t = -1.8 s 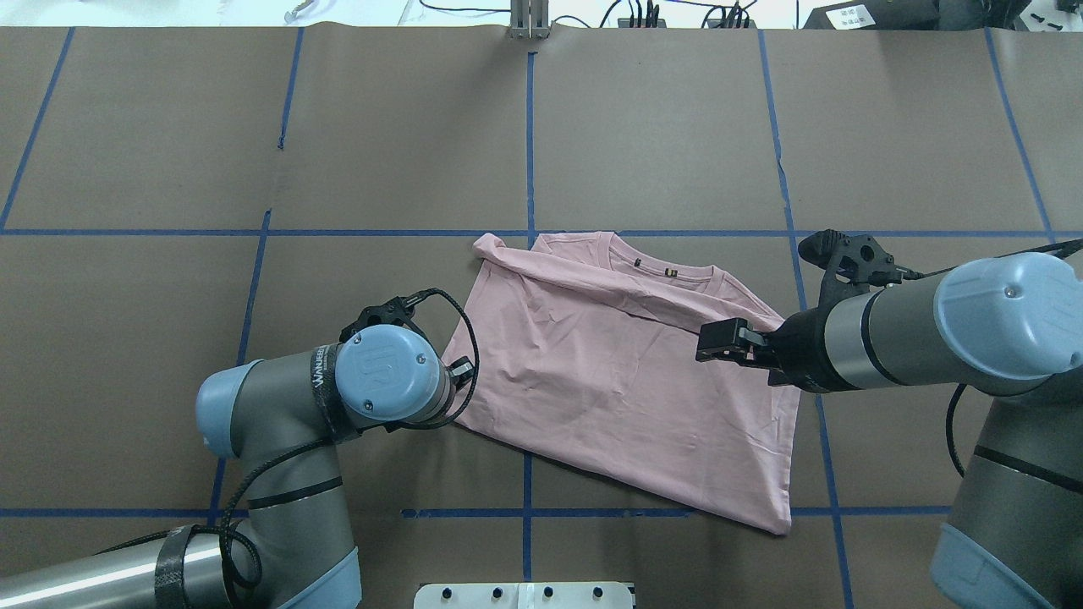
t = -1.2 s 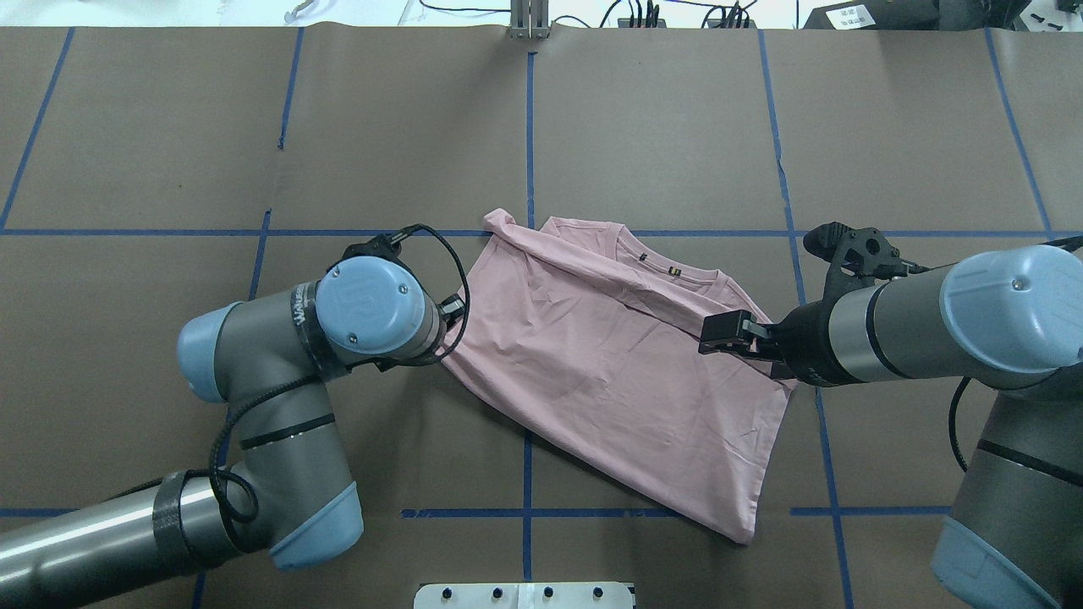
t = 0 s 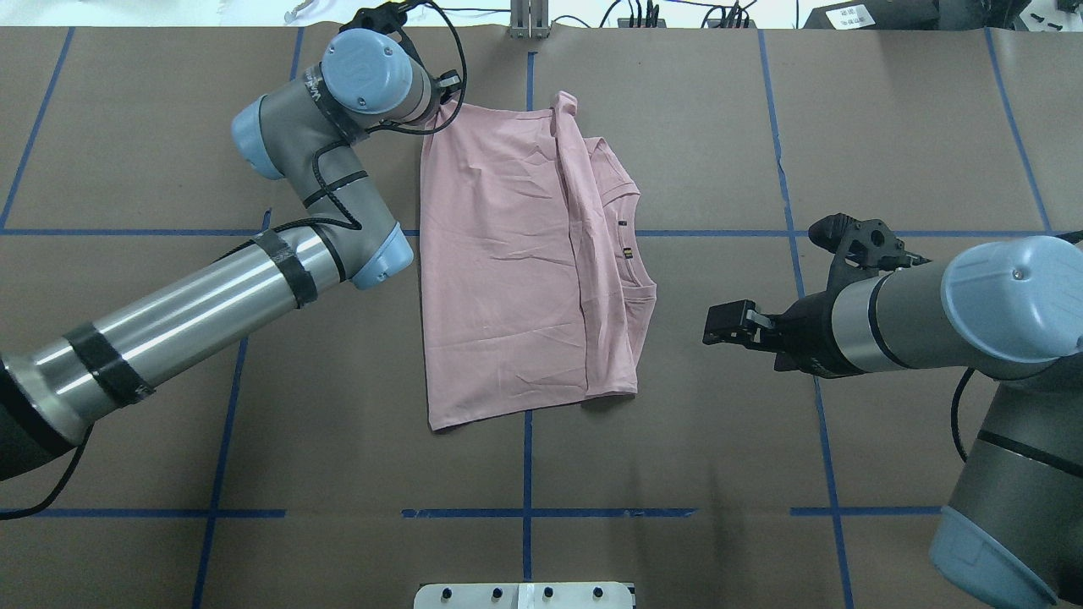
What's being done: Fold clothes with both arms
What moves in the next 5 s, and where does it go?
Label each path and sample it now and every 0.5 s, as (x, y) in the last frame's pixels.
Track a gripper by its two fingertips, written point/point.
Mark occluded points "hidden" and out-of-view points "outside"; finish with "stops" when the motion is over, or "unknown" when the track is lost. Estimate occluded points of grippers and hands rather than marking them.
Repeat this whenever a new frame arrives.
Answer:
robot's left gripper: (432, 108)/(433, 108) (443, 95)/(446, 94) (418, 131)/(466, 113) (396, 281)/(450, 248) (417, 398)/(463, 359) (413, 411)/(460, 371) (410, 418)/(456, 379) (412, 416)/(453, 380) (425, 404)/(447, 386) (444, 391)/(446, 389) (443, 388)/(445, 387)
robot's right gripper: (708, 337)/(773, 361) (709, 337)/(774, 361) (702, 331)/(768, 355) (702, 330)/(767, 354) (701, 330)/(766, 354) (700, 330)/(765, 354) (700, 330)/(765, 354) (700, 330)/(765, 354) (701, 330)/(766, 354) (702, 330)/(767, 354) (675, 347)/(738, 375)

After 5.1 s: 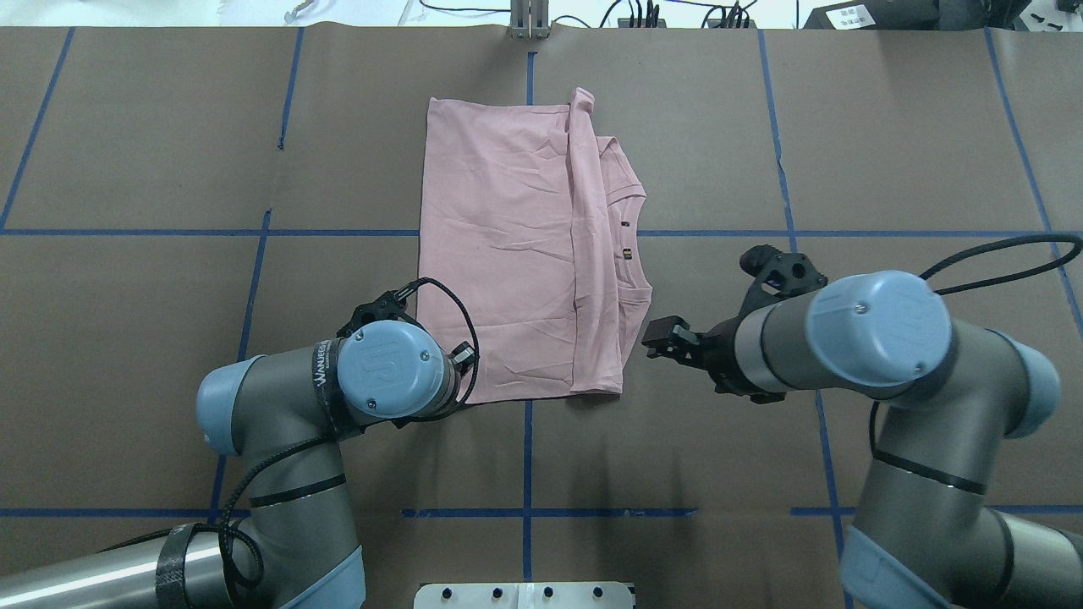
pink shirt: (525, 254) (525, 254) (525, 254) (525, 254) (525, 254) (525, 254) (525, 252) (525, 252) (526, 287) (527, 332) (525, 330)
robot's left gripper: (443, 388)/(445, 386) (443, 385)/(445, 384) (444, 384)/(445, 383) (447, 384)/(449, 383) (449, 384)/(451, 383) (448, 384)/(450, 383) (448, 384)/(450, 382) (449, 385)/(451, 384) (465, 421)/(467, 420) (450, 488)/(453, 487) (453, 439)/(455, 438)
robot's right gripper: (655, 351)/(718, 382) (598, 354)/(658, 388) (580, 354)/(637, 385) (581, 355)/(637, 385) (585, 356)/(638, 385) (601, 366)/(620, 376) (602, 360)/(605, 361) (601, 355)/(604, 356) (606, 391)/(609, 393) (617, 441)/(620, 442) (610, 386)/(613, 387)

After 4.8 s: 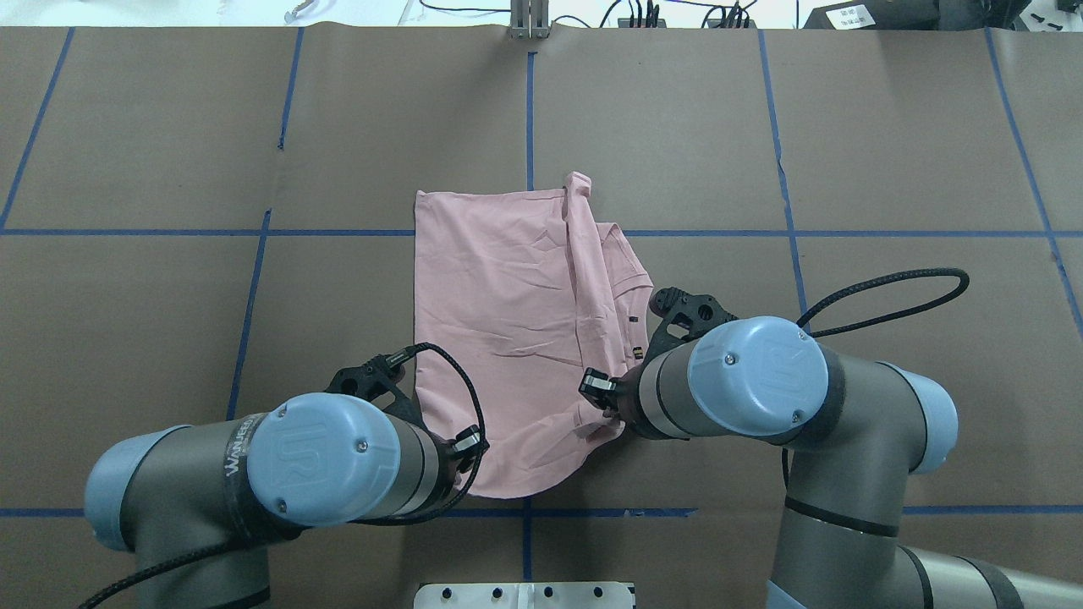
pink shirt: (525, 338) (525, 312) (526, 285) (526, 258) stops
robot's left gripper: (452, 473)/(454, 471) (449, 374)/(451, 373) (447, 325)/(449, 323) (412, 166)/(419, 159) (366, 150)/(408, 110) (273, 117)/(327, 87) (62, 80)/(135, 81) outside outside outside outside
robot's right gripper: (611, 410)/(614, 411) (606, 346)/(609, 348) (601, 295)/(603, 296) (584, 167)/(600, 177) (600, 101)/(646, 133) (703, 52)/(760, 74) (938, 71)/(1007, 70) outside outside outside outside

